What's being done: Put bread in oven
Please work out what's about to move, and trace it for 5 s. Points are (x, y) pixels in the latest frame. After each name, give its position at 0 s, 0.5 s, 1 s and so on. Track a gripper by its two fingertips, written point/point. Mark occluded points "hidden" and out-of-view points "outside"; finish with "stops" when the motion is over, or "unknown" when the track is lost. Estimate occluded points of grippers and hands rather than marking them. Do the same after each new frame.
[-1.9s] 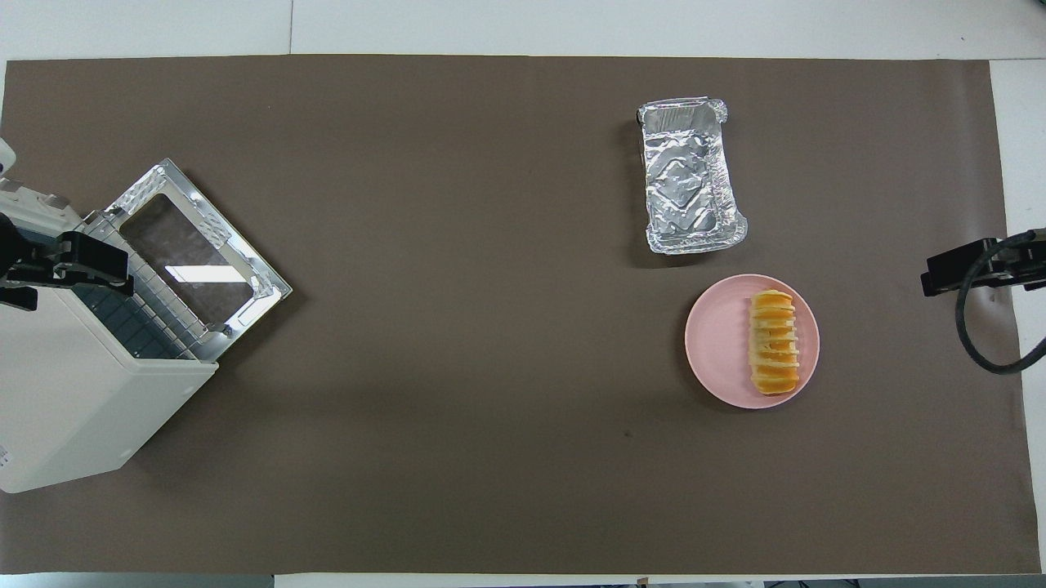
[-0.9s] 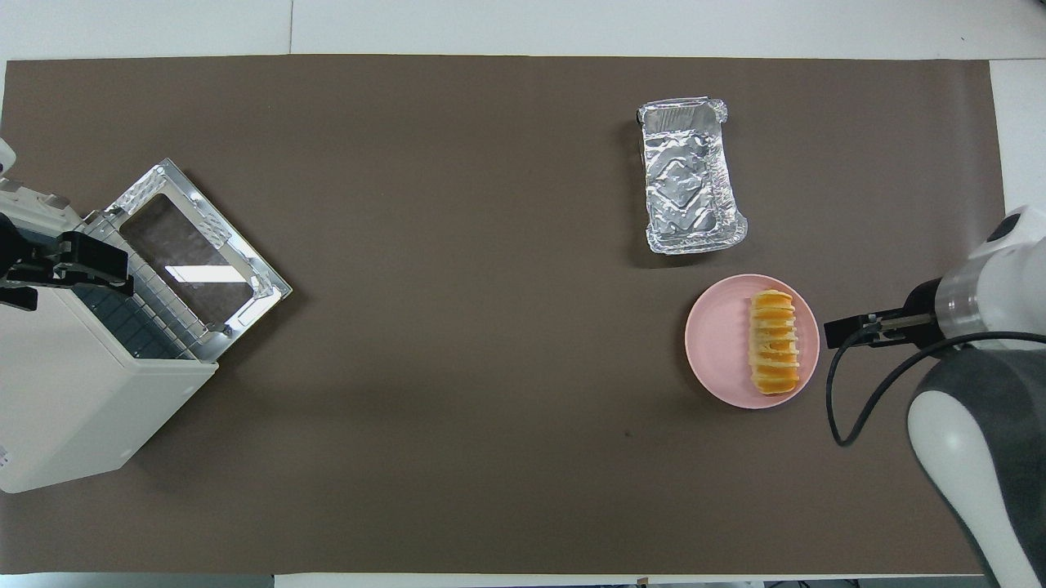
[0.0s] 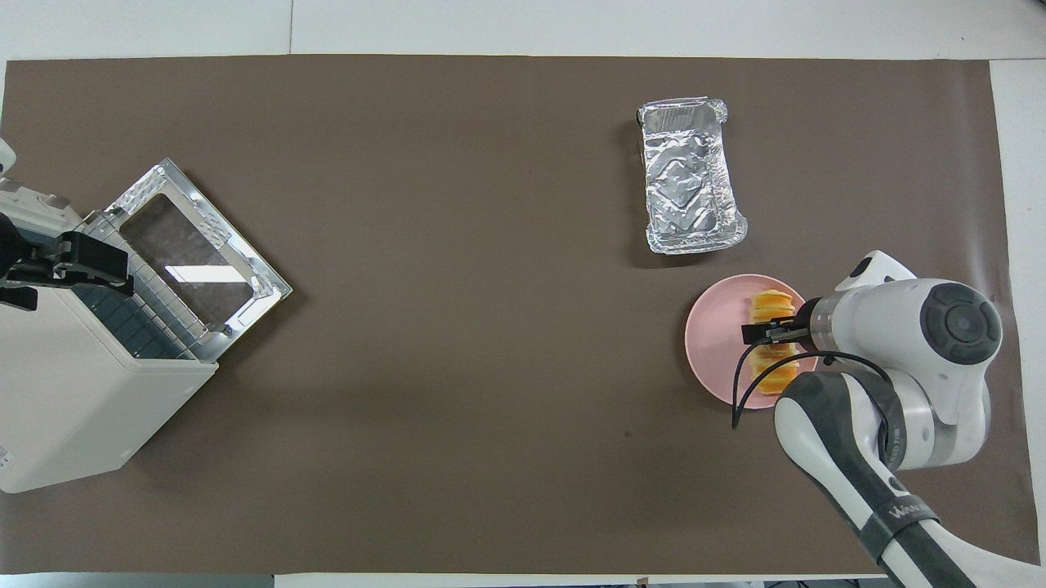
ridged golden bread: (775, 341) (775, 341) (770, 336) (790, 283) (764, 219) (706, 173) (686, 174) (688, 185) (688, 185) (696, 183) (692, 191)
robot's right gripper: (808, 322)/(750, 330) (793, 320)/(745, 328) (775, 318)/(762, 320) (799, 279)/(792, 280) (772, 197)/(765, 198) (704, 157)/(698, 159) (692, 160)/(677, 165) (746, 154)/(689, 170) (765, 144)/(710, 161) (745, 158)/(721, 167) (733, 165)/(732, 165)

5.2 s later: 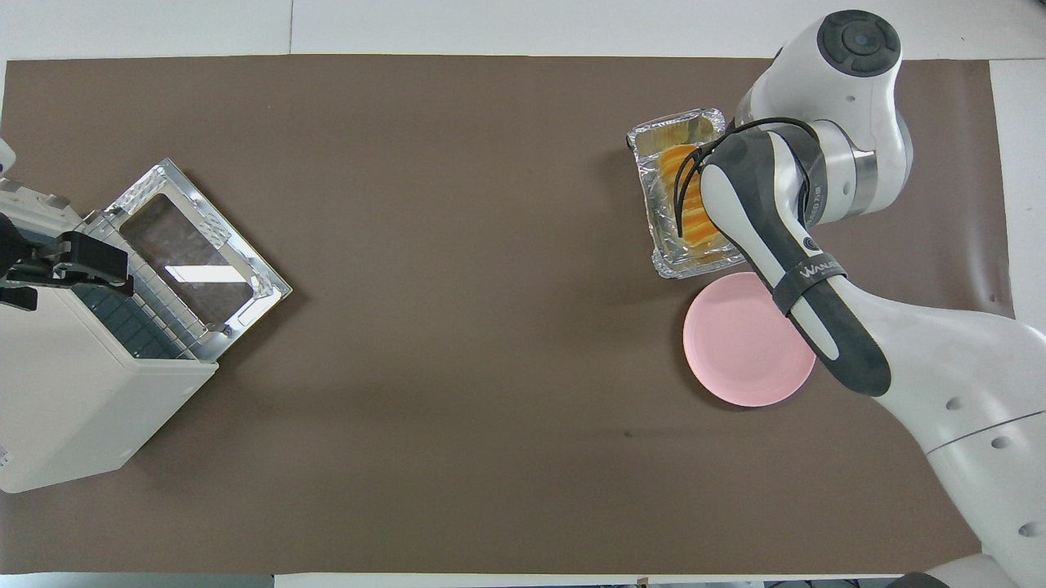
ridged golden bread: (690, 194) (519, 229) (474, 266) stops
aluminium foil tray: (690, 193) (512, 231) (468, 268) (474, 273) stops
robot's left gripper: (123, 285)/(31, 298) (123, 285)/(31, 298) (123, 285)/(31, 298) (123, 285)/(31, 298) (123, 285)/(31, 298) (236, 248)/(145, 257) (479, 229)/(408, 243) (536, 272)/(477, 281) (521, 283)/(494, 287) (514, 283)/(507, 284) (519, 282)/(519, 282)
robot's right gripper: (722, 170)/(721, 170) (567, 205)/(565, 205) (512, 249)/(511, 249) (530, 254)/(505, 254) (652, 225)/(583, 226) (849, 218)/(767, 228) (993, 276)/(901, 287) (1020, 306)/(927, 313) stops

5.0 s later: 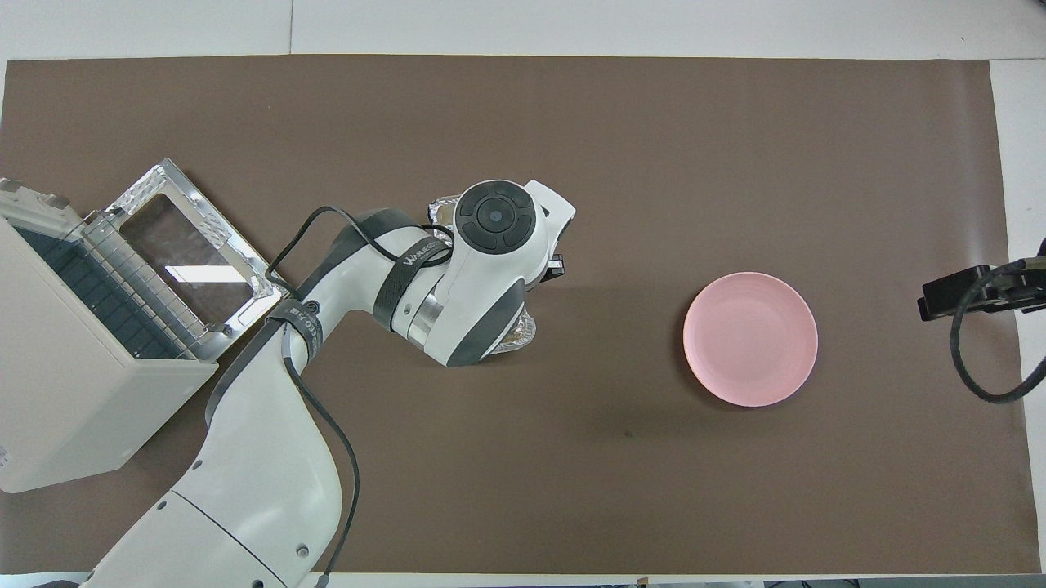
ridged golden bread: (485, 271) (440, 251) (258, 224) (170, 246) (122, 277) (118, 292) (120, 293) (116, 286) stops
aluminium foil tray: (481, 273) (430, 251) (242, 227) (156, 250) (110, 274) stops
robot's left gripper: (520, 281)/(519, 281) (476, 246)/(475, 246) (282, 191)/(281, 192) (193, 211)/(193, 212) (144, 249)/(143, 250) (135, 267)/(135, 267) (138, 254)/(115, 271) (143, 208)/(81, 249) (76, 229)/outside (99, 284)/(4, 304) (102, 279)/(7, 294)

